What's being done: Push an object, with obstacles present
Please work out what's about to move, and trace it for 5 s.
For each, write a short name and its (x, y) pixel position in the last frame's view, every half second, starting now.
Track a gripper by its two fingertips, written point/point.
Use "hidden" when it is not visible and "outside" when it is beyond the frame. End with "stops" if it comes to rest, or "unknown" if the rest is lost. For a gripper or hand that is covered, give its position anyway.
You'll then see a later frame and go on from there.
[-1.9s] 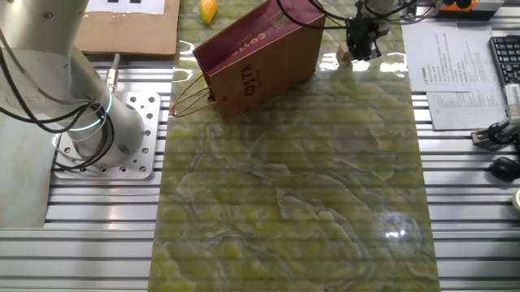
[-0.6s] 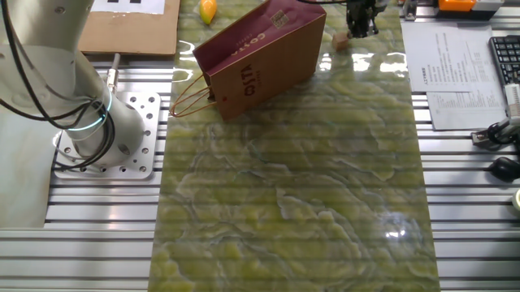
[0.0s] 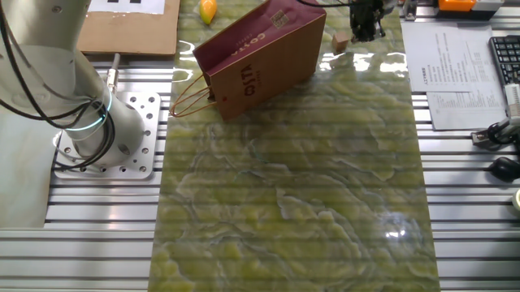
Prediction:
small wooden block: (340, 42) (338, 40) (335, 39) (335, 39) (330, 37) (328, 36) (328, 36) (327, 36) (325, 36) (322, 35) (321, 35)
gripper: (353, 46)/(353, 46) (346, 43)/(346, 43) (346, 43)/(346, 43) (344, 47)/(344, 47) (338, 42)/(338, 42) (336, 40)/(336, 40) (337, 41)/(337, 41) (336, 43)/(336, 43) (334, 44)/(334, 44) (329, 39)/(329, 39) (327, 31)/(327, 31)

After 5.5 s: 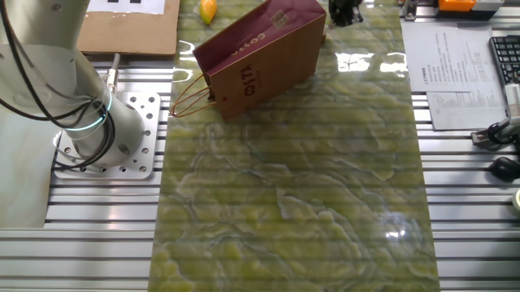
gripper: (330, 31)/(330, 31) (328, 40)/(328, 40) (321, 42)/(321, 42) (320, 33)/(320, 33) (317, 26)/(317, 26) (315, 24)/(315, 24) (315, 24)/(315, 24) (315, 23)/(315, 23) (308, 16)/(308, 16) stops

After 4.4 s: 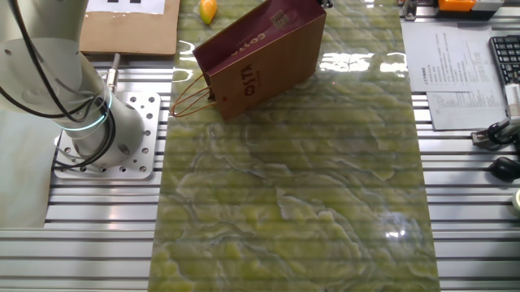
gripper: (307, 16)/(307, 16) (307, 16)/(307, 16) (305, 14)/(305, 14) (296, 14)/(296, 14) (299, 12)/(299, 12) (299, 9)/(299, 9) (294, 10)/(294, 10) (289, 14)/(289, 14) (289, 14)/(289, 14) (290, 14)/(290, 14) (279, 17)/(279, 17)

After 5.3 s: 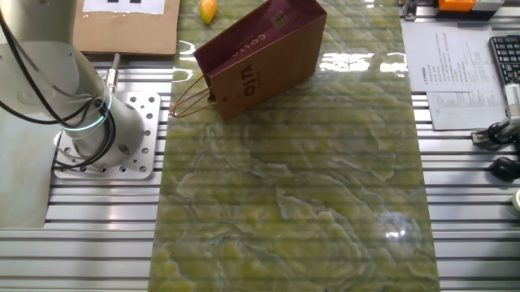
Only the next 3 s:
gripper: (278, 18)/(278, 18) (280, 16)/(280, 16) (275, 15)/(275, 15) (270, 17)/(270, 17) (272, 7)/(272, 7) (273, 8)/(273, 8) (272, 3)/(272, 3)

